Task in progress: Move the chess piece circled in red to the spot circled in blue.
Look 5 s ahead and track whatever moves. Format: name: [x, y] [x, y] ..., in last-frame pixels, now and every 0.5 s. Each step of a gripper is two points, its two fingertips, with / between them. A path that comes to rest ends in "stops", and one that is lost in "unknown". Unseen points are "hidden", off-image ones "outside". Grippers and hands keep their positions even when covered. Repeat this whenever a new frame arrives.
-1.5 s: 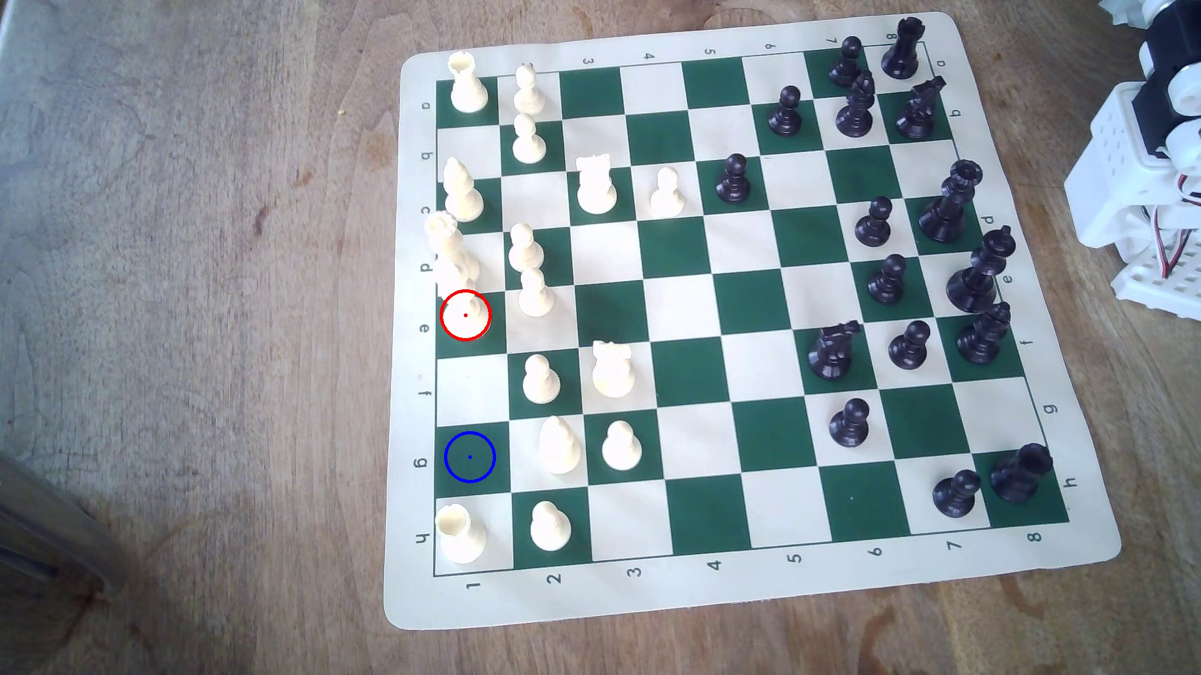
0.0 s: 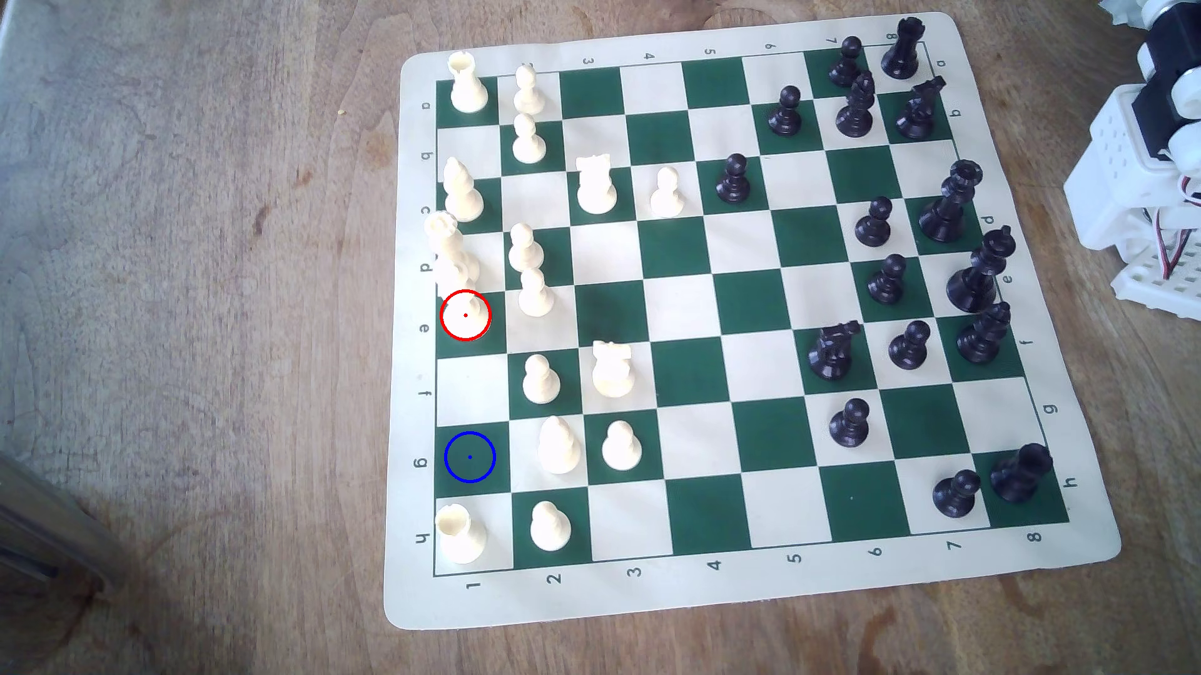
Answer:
white chess king: [460, 302] [460, 302] [460, 302] [460, 302] [460, 302] [460, 302] [460, 302] [460, 303] [461, 313] [464, 337] [458, 380]
gripper: outside outside [658, 131]/[668, 168] [503, 266]/[507, 314] [471, 269]/[474, 316] [446, 256]/[446, 297] [426, 265]/[425, 302] [437, 273]/[436, 296] [436, 287]/[437, 304] [445, 320]/[447, 338] [436, 361]/[439, 380]

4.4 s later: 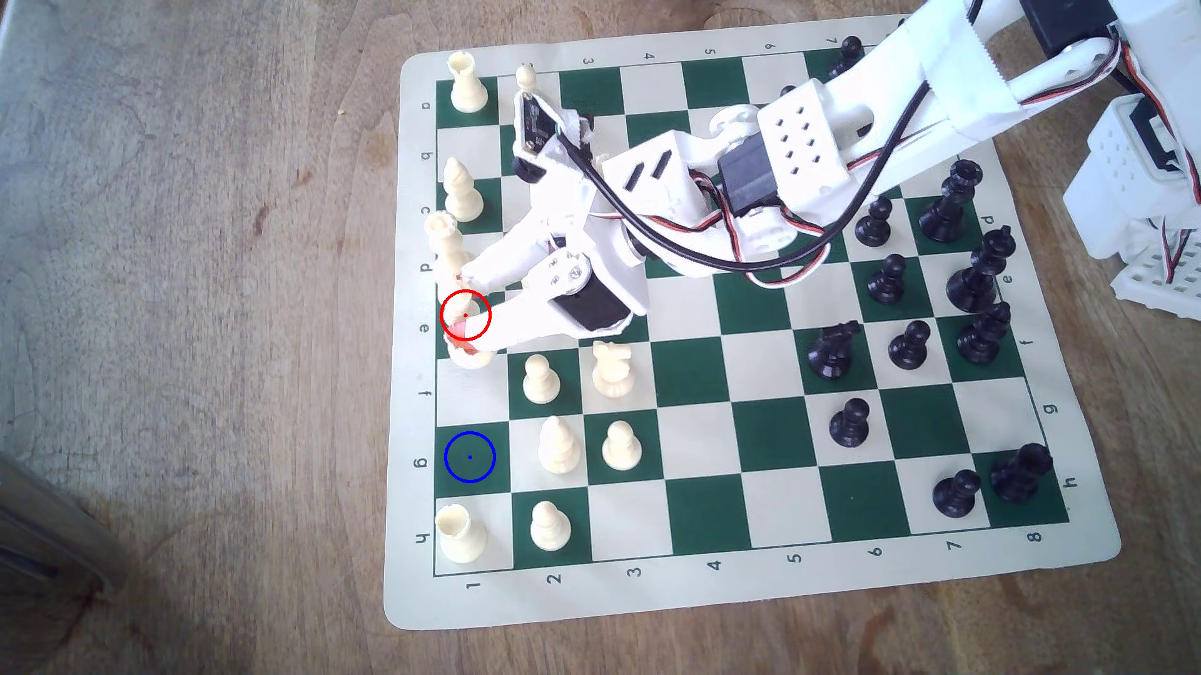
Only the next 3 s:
white chess king: [465, 328] [460, 371] [457, 403] [459, 418] [461, 432] [466, 440] [467, 441]
gripper: [438, 307]/[439, 324] [435, 354]/[438, 373] [412, 401]/[417, 421] [432, 434]/[437, 454] [433, 418]/[438, 438] [433, 420]/[441, 458] [443, 367]/[453, 416]

